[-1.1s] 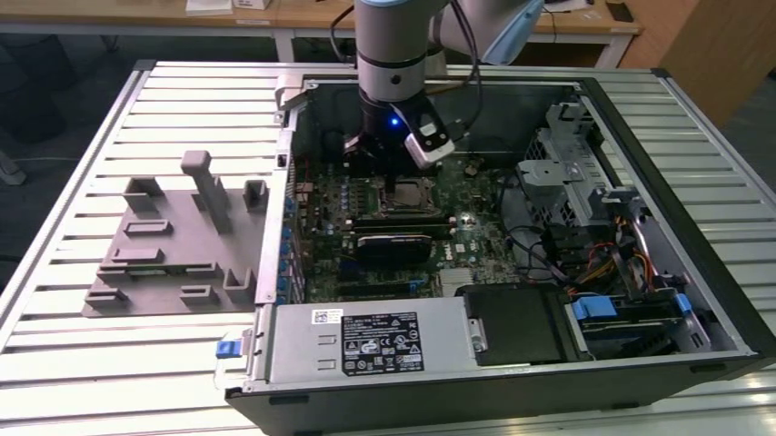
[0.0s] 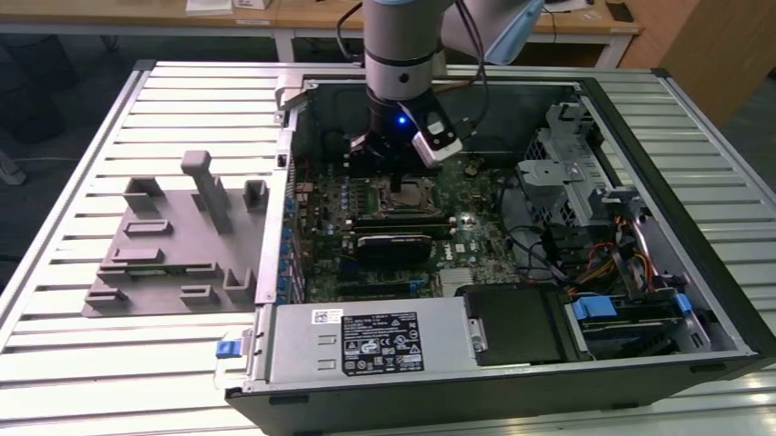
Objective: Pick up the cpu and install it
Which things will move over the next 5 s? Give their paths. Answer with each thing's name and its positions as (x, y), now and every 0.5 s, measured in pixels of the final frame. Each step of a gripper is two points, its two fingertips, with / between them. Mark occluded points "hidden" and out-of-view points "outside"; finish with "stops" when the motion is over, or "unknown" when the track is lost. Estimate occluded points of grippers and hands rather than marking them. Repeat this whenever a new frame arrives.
gripper: (393, 192)/(393, 192) (401, 192)/(401, 192) (405, 192)/(404, 192) (405, 189)/(405, 189) (406, 183)/(406, 183) (407, 179)/(406, 179) (407, 178)/(406, 179) (407, 178)/(406, 179) (405, 179)/(405, 179) (402, 179)/(401, 179) (397, 179)/(397, 179)

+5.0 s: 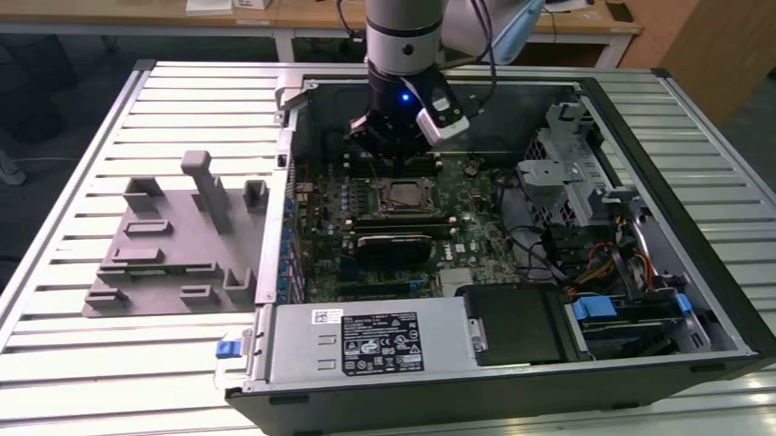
gripper: (397, 179)/(397, 179) (391, 179)/(390, 179) (384, 179)/(384, 179) (377, 179)/(377, 179) (370, 179)/(370, 179) (362, 178)/(362, 178) (359, 174)/(359, 174) (357, 169)/(357, 169) (356, 165)/(356, 165) (356, 162)/(355, 162) (356, 159)/(355, 159)

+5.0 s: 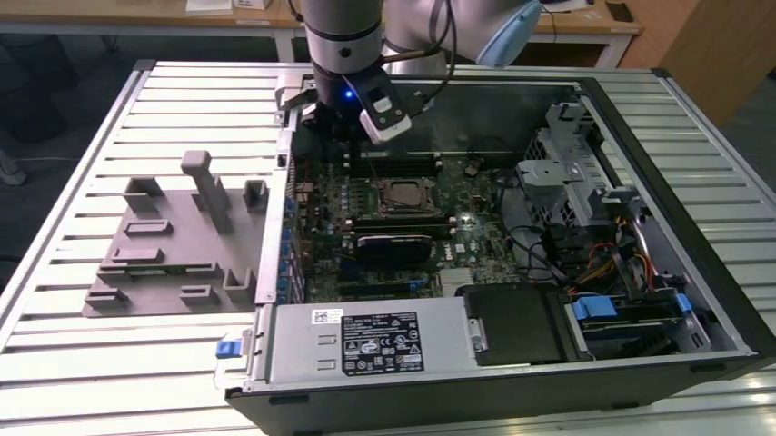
metal CPU socket lever: (372, 168) (372, 168) (375, 166) (382, 167) (393, 170) (399, 171) stops
gripper: (356, 159)/(355, 159) (356, 157)/(355, 157) (359, 157)/(358, 157) (372, 157)/(372, 157) (384, 158)/(384, 158) (387, 159)/(387, 159) (389, 160)/(389, 160) (393, 161)/(393, 161) (396, 162)/(395, 162) stops

